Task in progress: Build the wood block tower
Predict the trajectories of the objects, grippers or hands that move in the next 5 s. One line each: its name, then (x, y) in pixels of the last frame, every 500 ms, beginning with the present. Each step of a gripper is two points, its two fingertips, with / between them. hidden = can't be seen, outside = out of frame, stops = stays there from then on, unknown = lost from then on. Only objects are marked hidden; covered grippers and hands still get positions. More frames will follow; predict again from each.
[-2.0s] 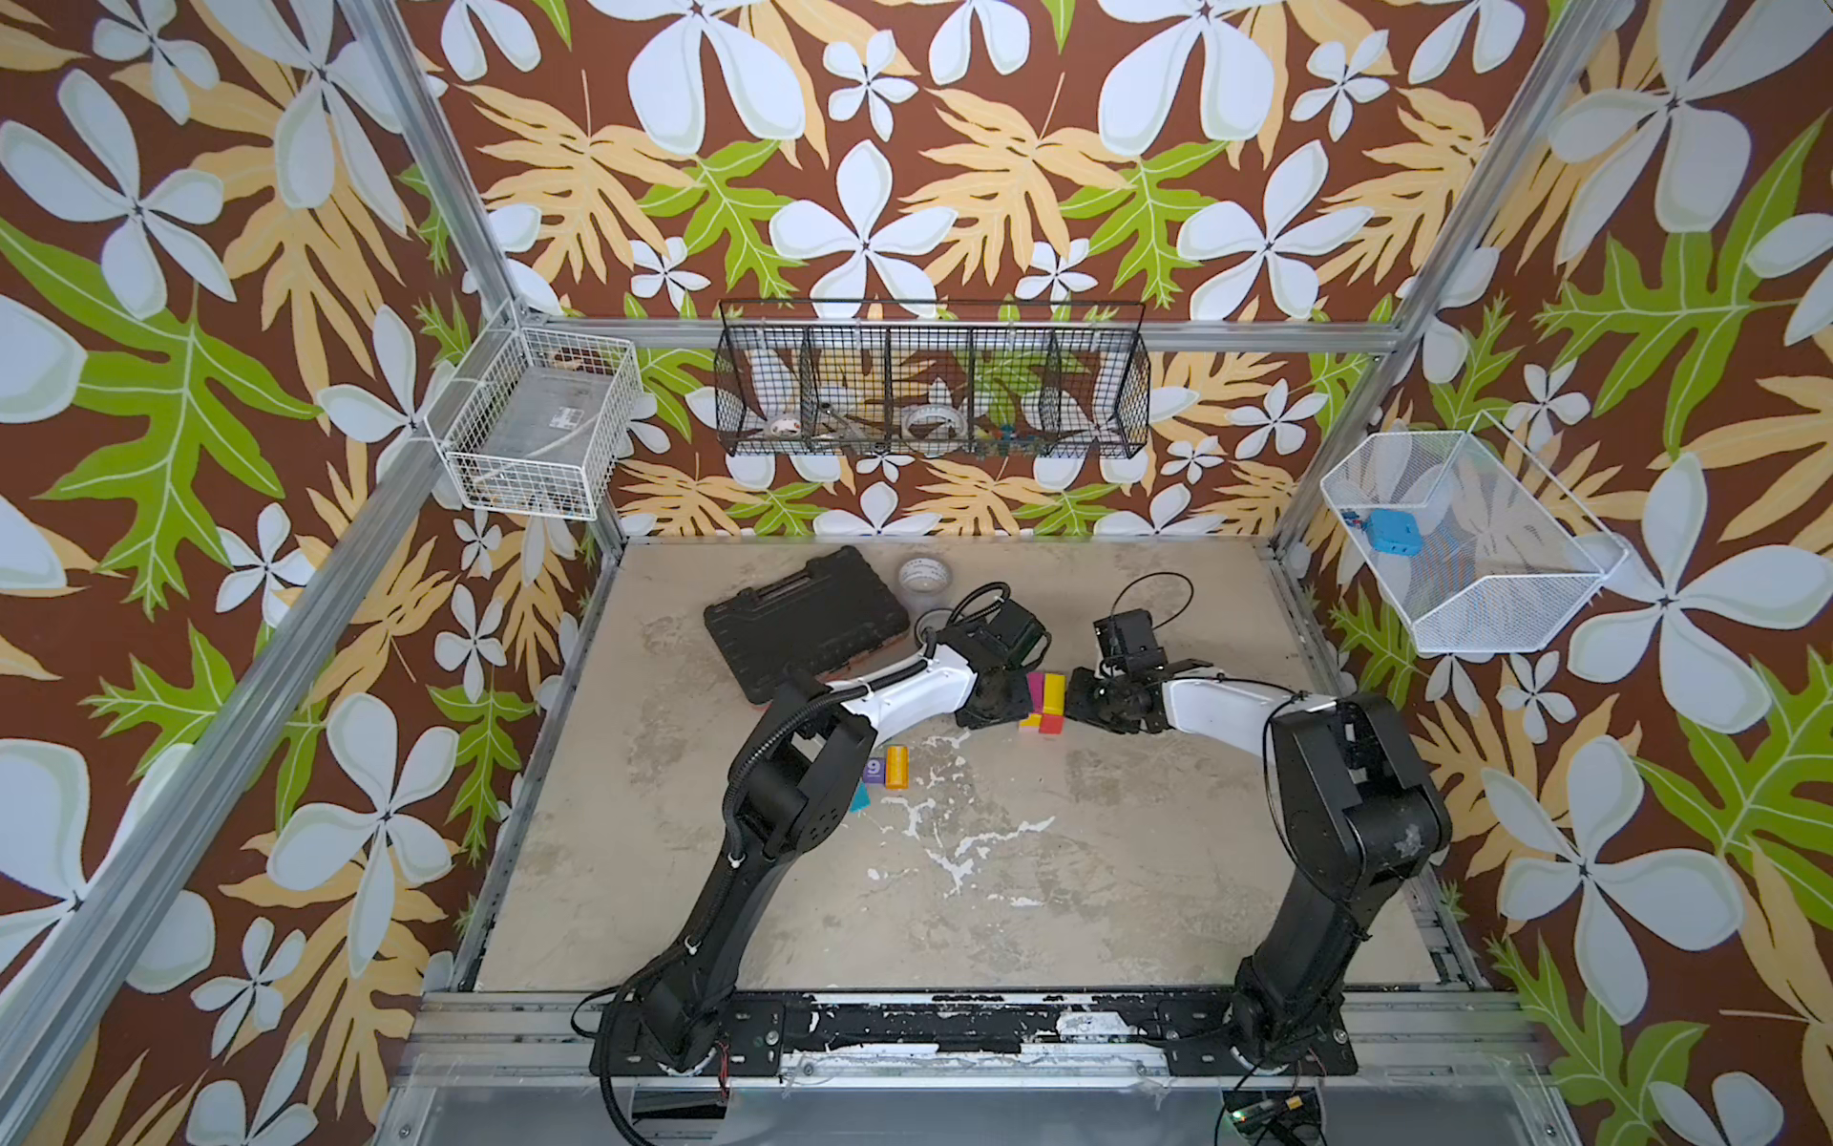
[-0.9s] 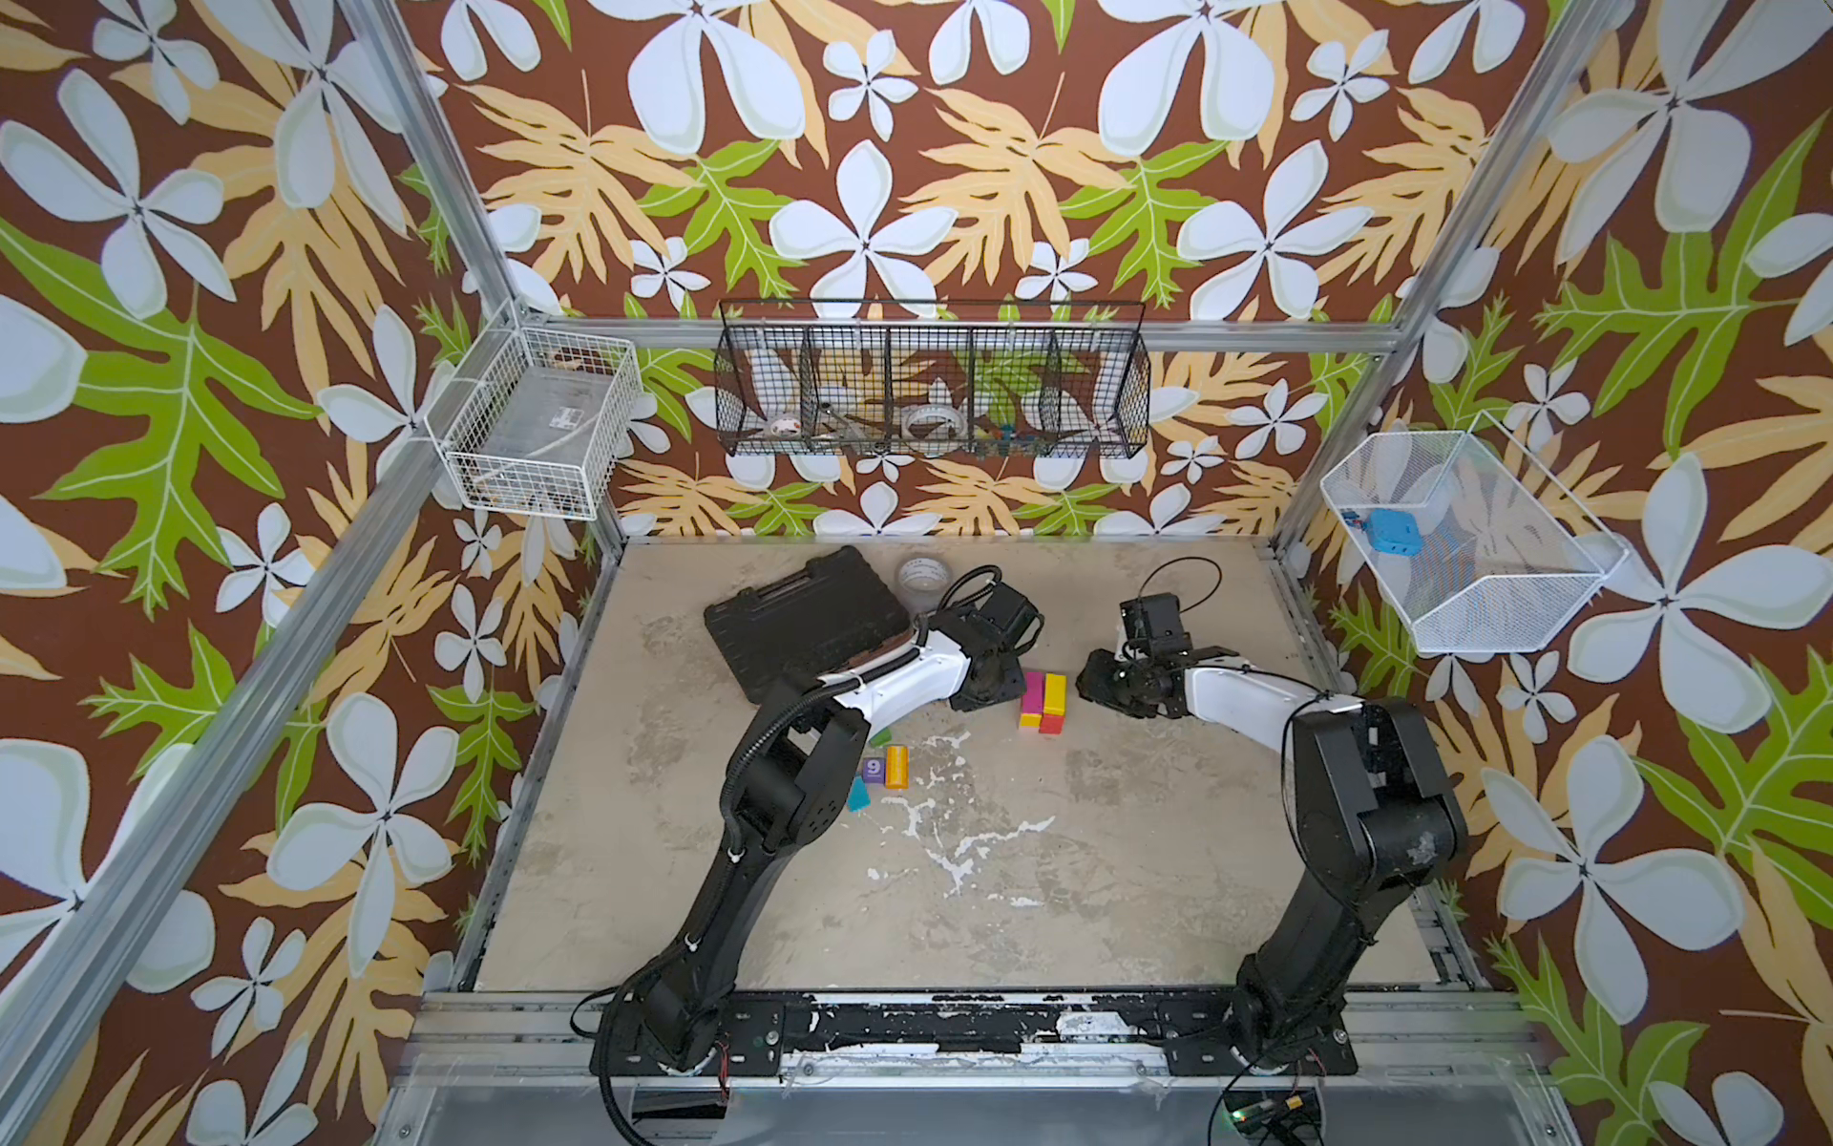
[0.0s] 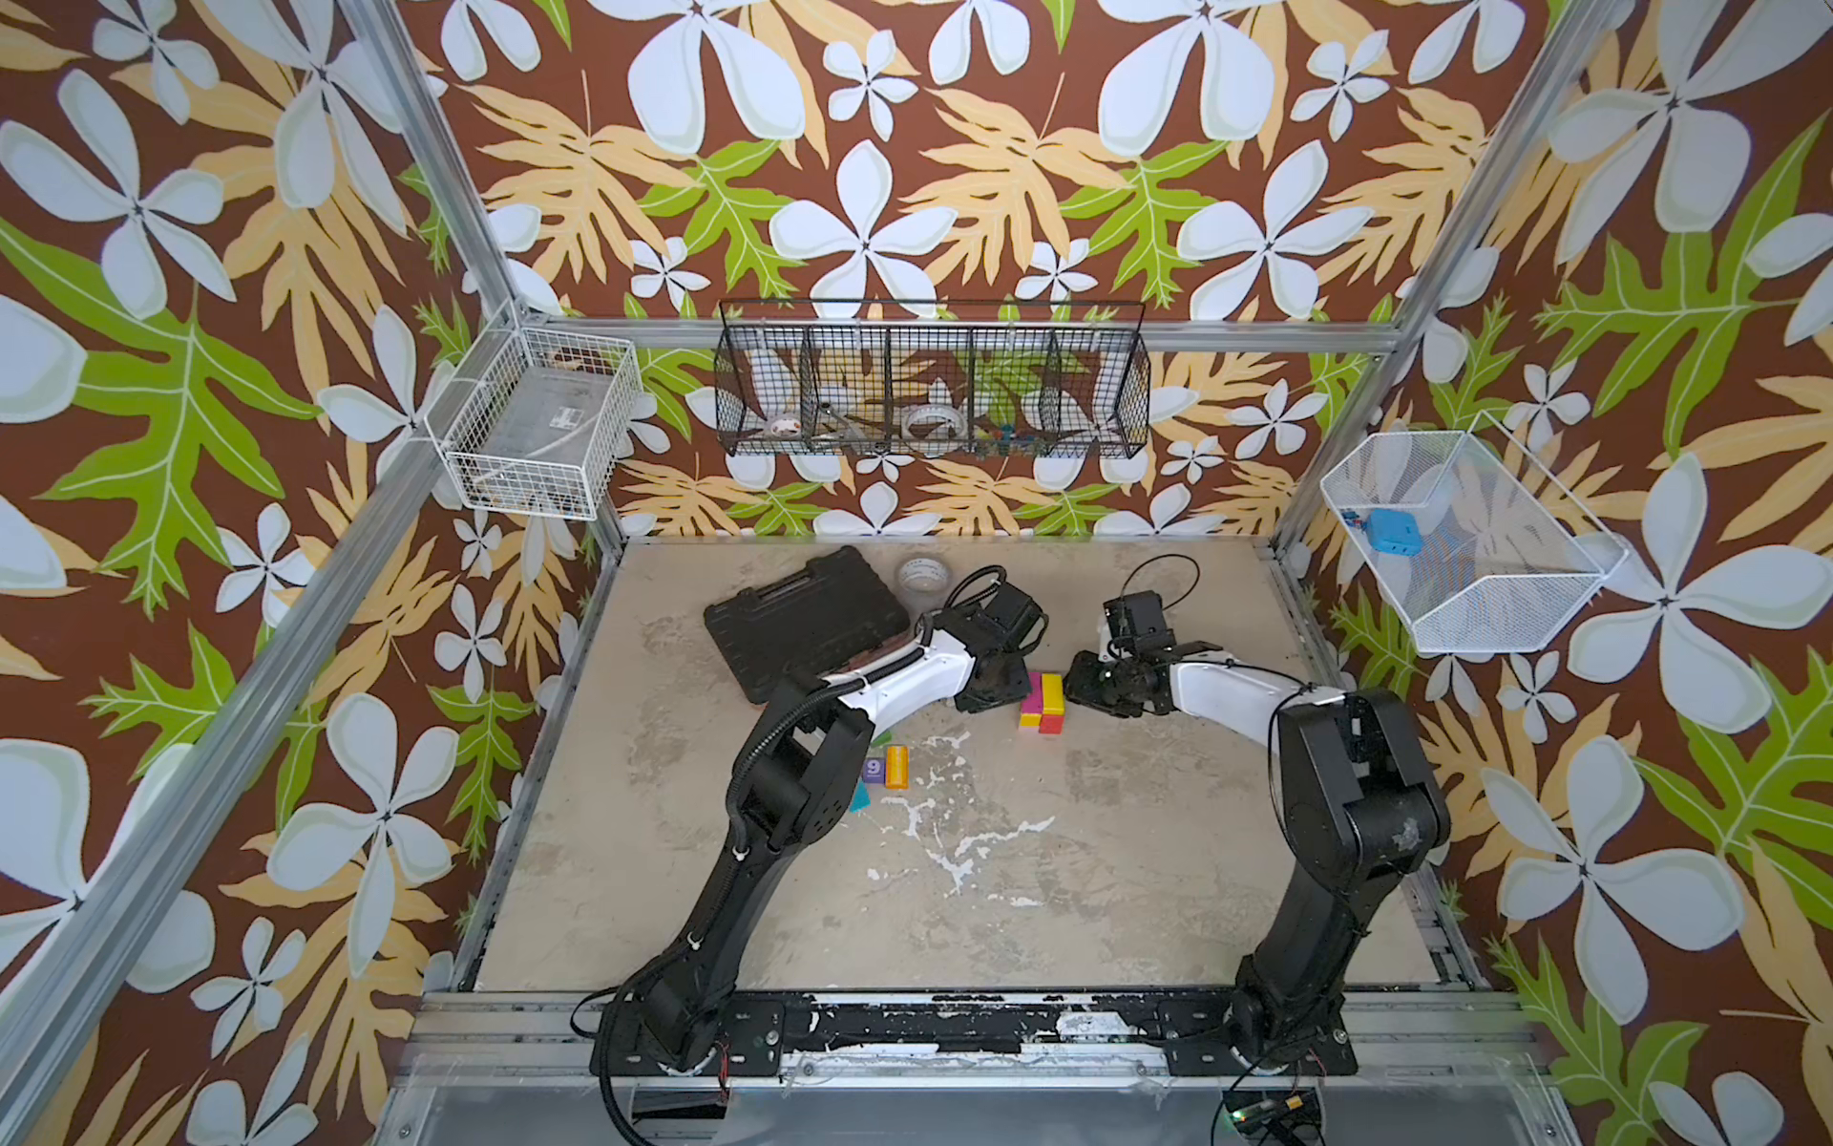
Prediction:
robot's left gripper: (990, 697)/(1015, 691) (992, 697)/(1017, 691) (993, 690)/(1017, 683) (989, 696)/(1014, 690) (960, 681)/(987, 674) (754, 725)/(817, 684) (719, 762)/(783, 722) (714, 751)/(778, 710) (715, 749)/(779, 709) (711, 749)/(774, 707) (701, 758)/(755, 710)
robot's right gripper: (1061, 686)/(1087, 695) (1063, 685)/(1089, 694) (1060, 685)/(1086, 693) (1060, 685)/(1086, 693) (1086, 675)/(1119, 686) (978, 679)/(1042, 670) (898, 790)/(949, 766) (883, 795)/(931, 770) (913, 781)/(952, 764) (876, 751)/(924, 728) (859, 740)/(900, 720)

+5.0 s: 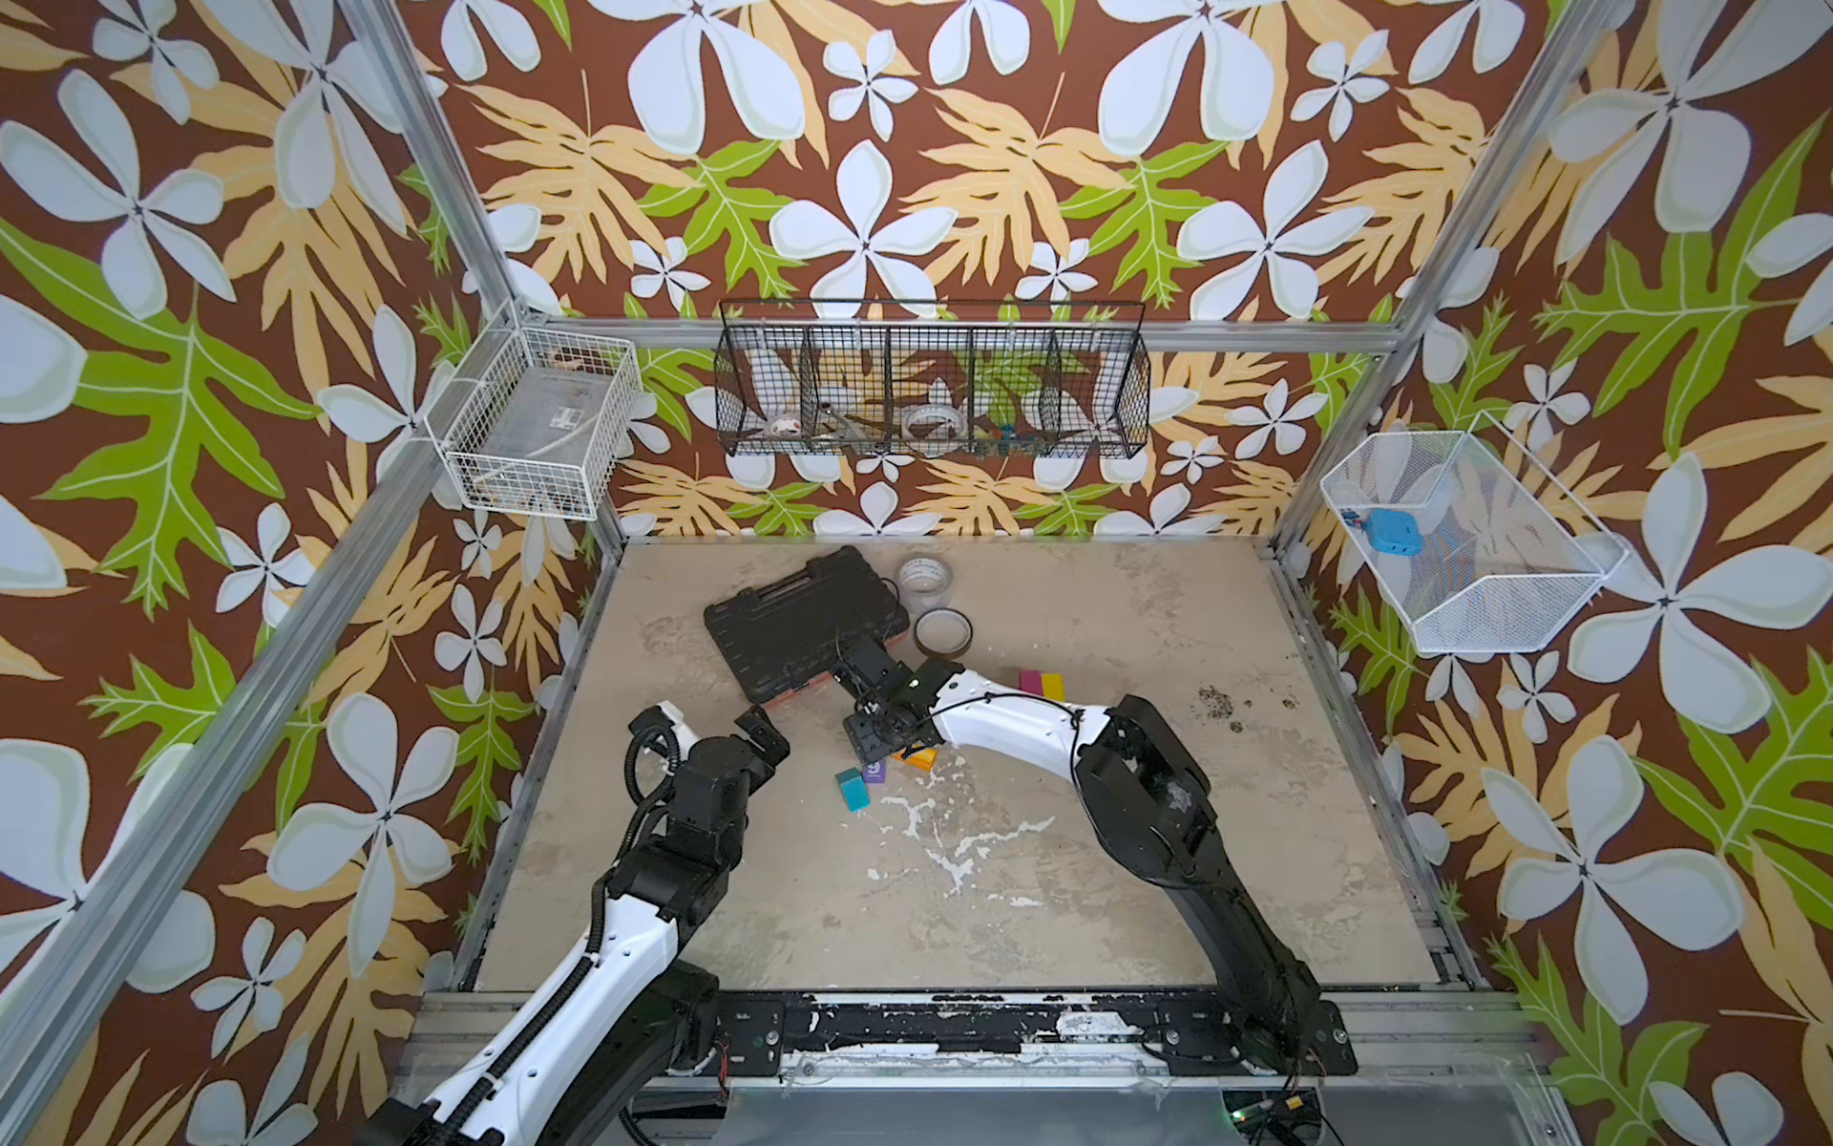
robot's right gripper: (860, 741)/(900, 721) (865, 744)/(899, 727) (867, 737)/(886, 727) (882, 692)/(899, 685) (994, 664)/(1012, 661) (1030, 676)/(1049, 675) (1040, 687)/(1058, 686) (1041, 685)/(1059, 684) (1039, 682)/(1067, 681) (1038, 633)/(1090, 638) (1028, 611)/(1088, 632)

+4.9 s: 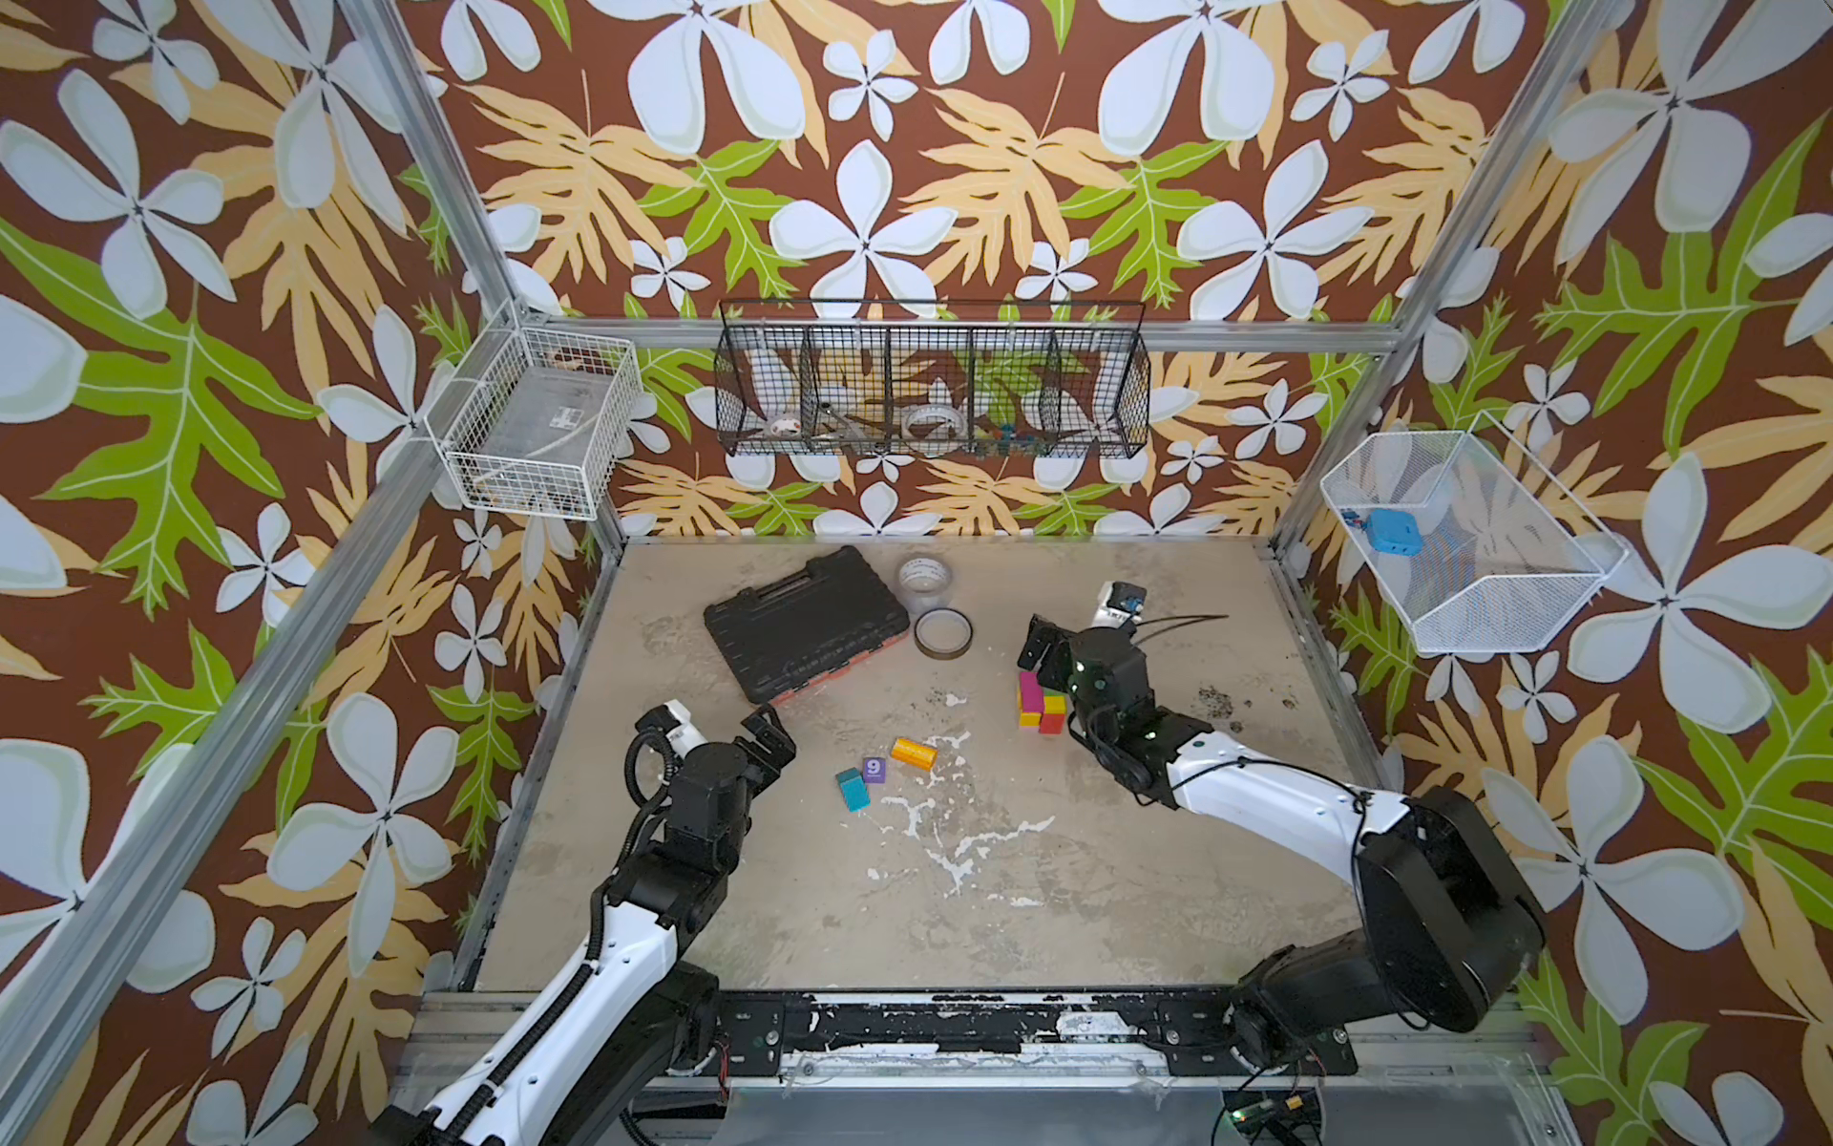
robot's right gripper: (1032, 618)/(1097, 638) (966, 599)/(1023, 606) (873, 629)/(933, 604) (861, 637)/(922, 609) (878, 590)/(947, 569) (861, 733)/(903, 704) (878, 791)/(912, 764) (868, 786)/(898, 762) (876, 766)/(906, 745) (887, 767)/(902, 757) (929, 707)/(946, 701)

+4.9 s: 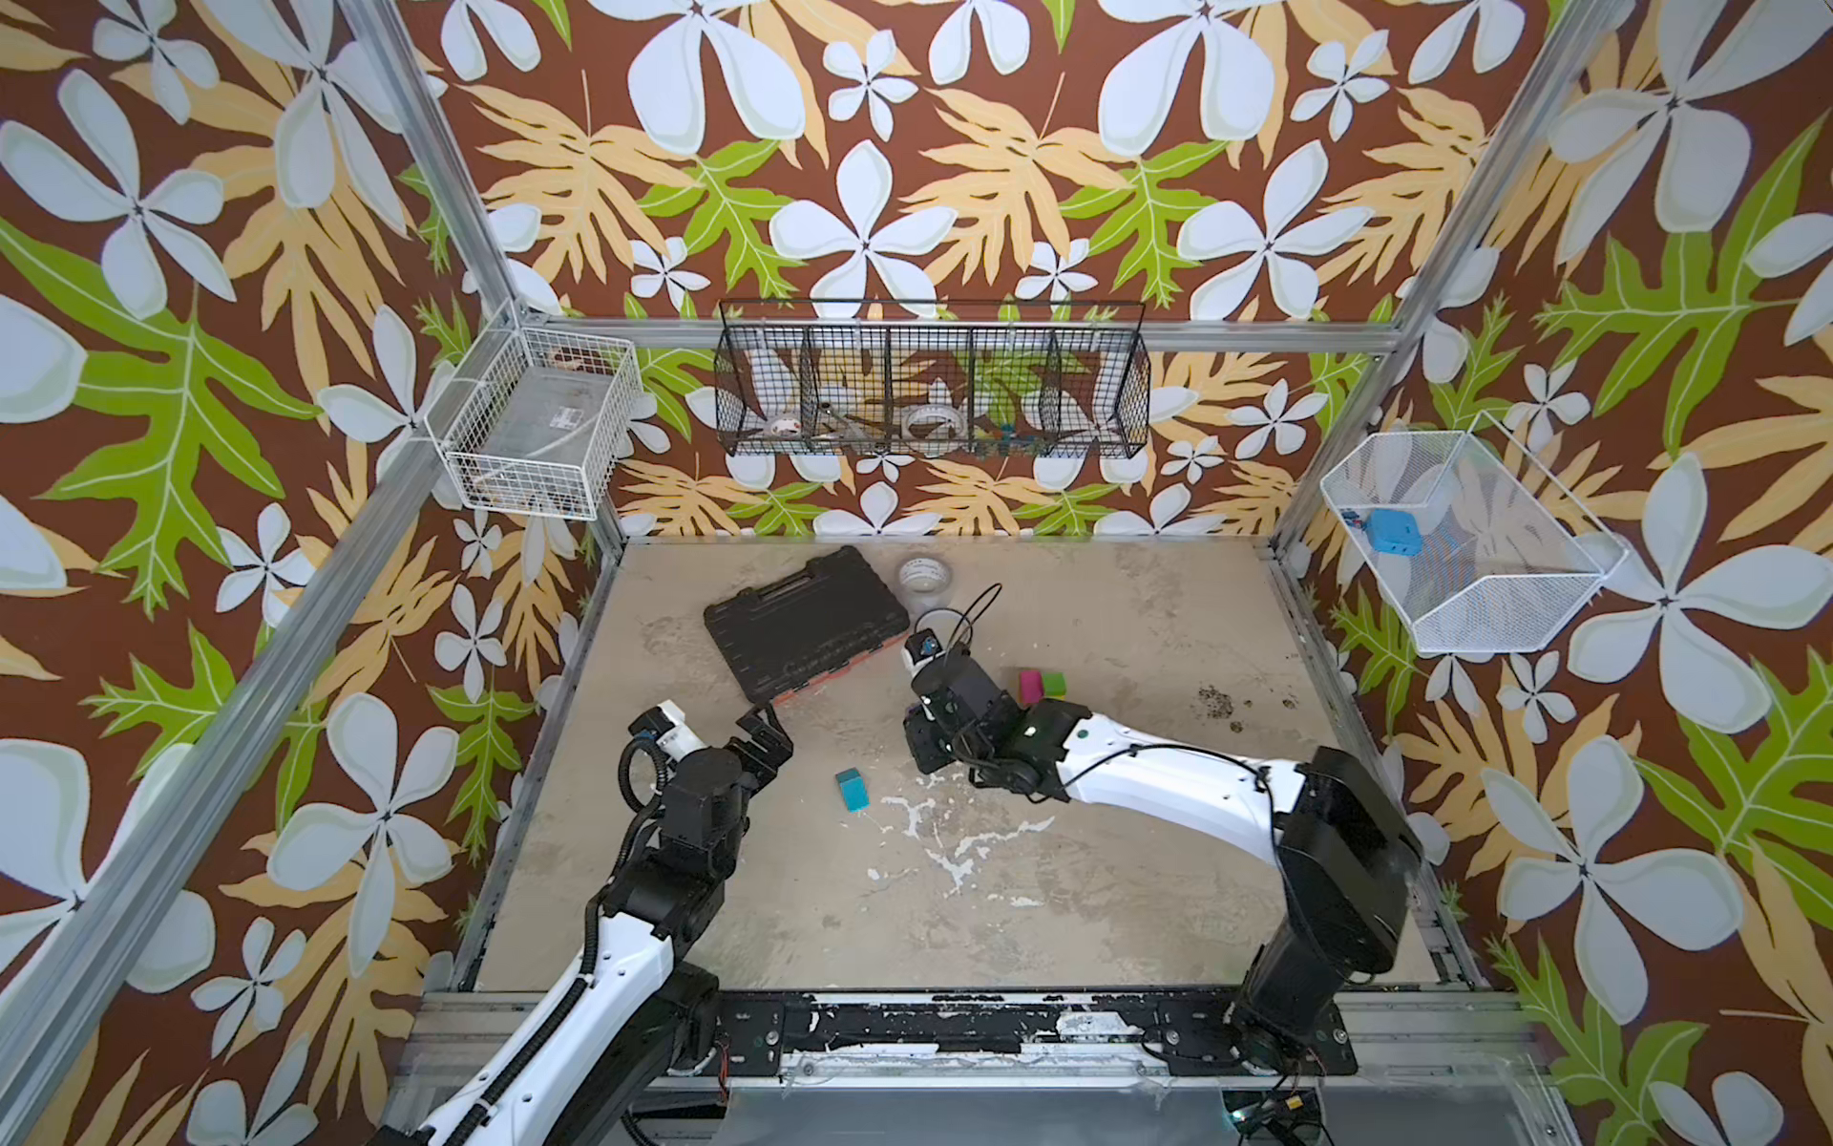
robot's left gripper: (713, 749)/(764, 704) (731, 743)/(783, 704) (749, 739)/(801, 704) stops
robot's right gripper: (911, 720)/(926, 713) (993, 690)/(1010, 688) (997, 684)/(1014, 683) (1004, 682)/(1021, 681) (1014, 684)/(1031, 683) (1018, 687)/(1034, 686) (1019, 686)/(1037, 685) (1017, 686)/(1040, 685) (1012, 675)/(1047, 674) (1019, 673)/(1088, 674) (1006, 680)/(1072, 679)

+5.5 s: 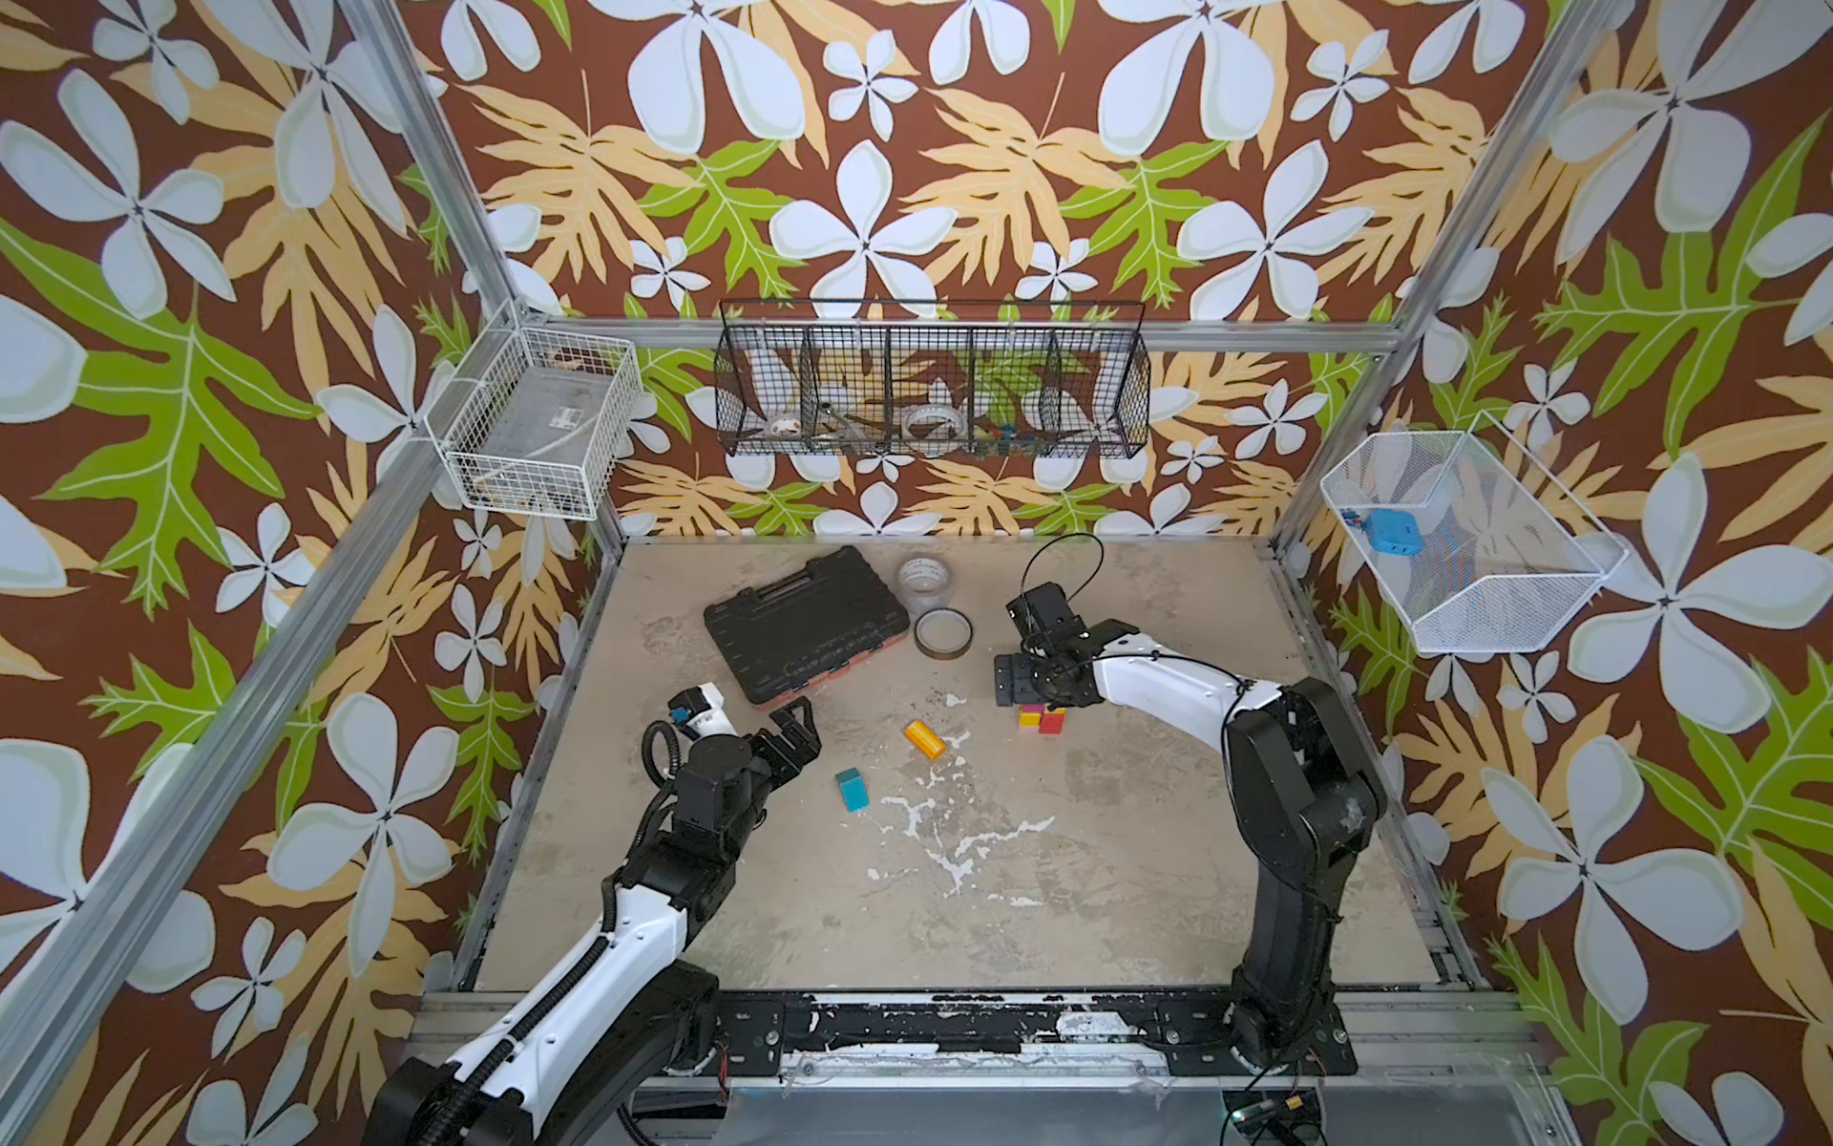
robot's right gripper: (1005, 686)/(1069, 684) (1017, 687)/(1059, 686) (1017, 688)/(1064, 687) (1022, 666)/(1085, 667) (972, 747)/(1037, 738) (930, 789)/(989, 774) (928, 775)/(978, 762) (929, 748)/(978, 738) (937, 723)/(986, 717) (912, 741)/(963, 731) (927, 718)/(976, 710)

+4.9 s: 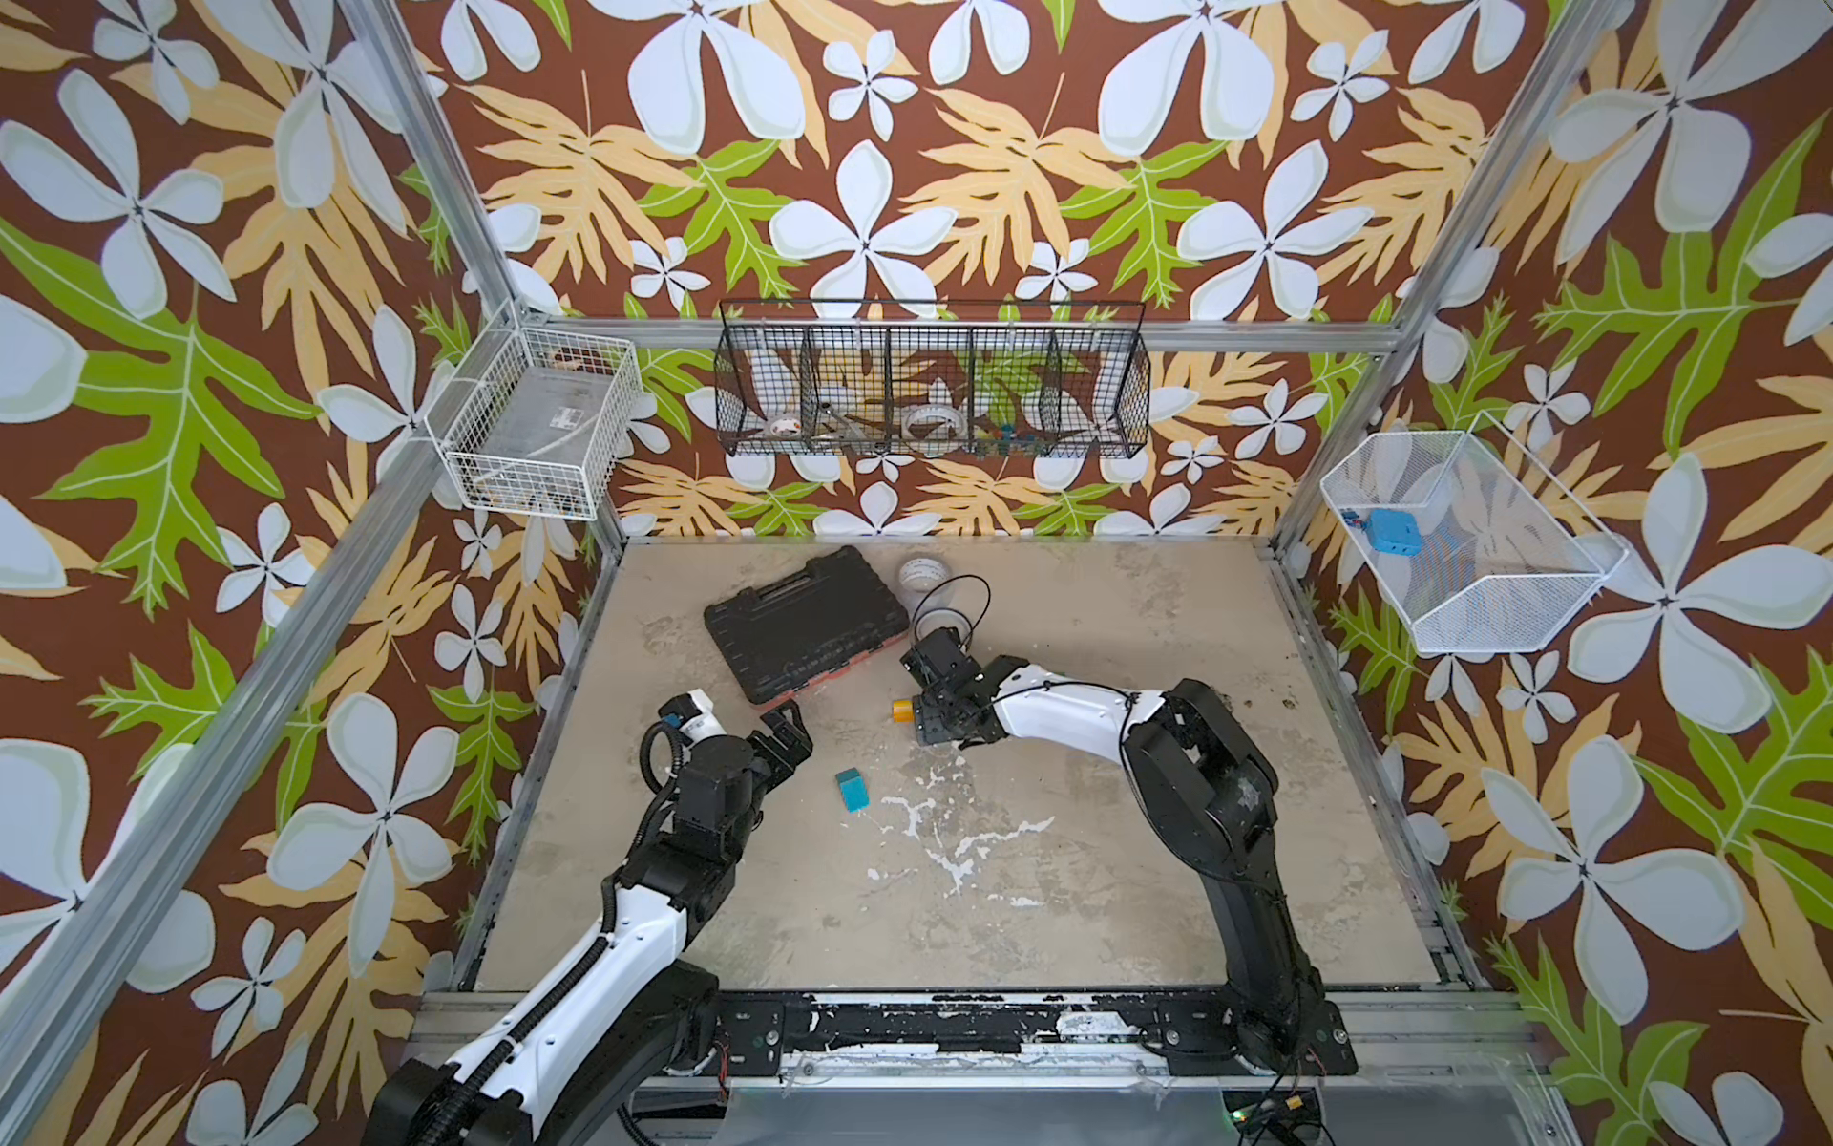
robot's left gripper: (739, 743)/(790, 704) (739, 744)/(791, 705) (739, 743)/(790, 704) (739, 743)/(790, 704) (740, 744)/(791, 705) (740, 744)/(791, 705) (740, 745)/(792, 706) (740, 745)/(791, 706) (753, 730)/(804, 691) (822, 699)/(880, 681) (802, 750)/(863, 742)
robot's right gripper: (925, 723)/(974, 715) (906, 725)/(969, 710) (893, 721)/(954, 700) (909, 711)/(958, 696) (915, 700)/(962, 687) (916, 698)/(961, 688) (920, 705)/(961, 696) (928, 712)/(963, 703) (960, 676)/(999, 669) (1047, 666)/(1086, 667) (1041, 668)/(1079, 670)

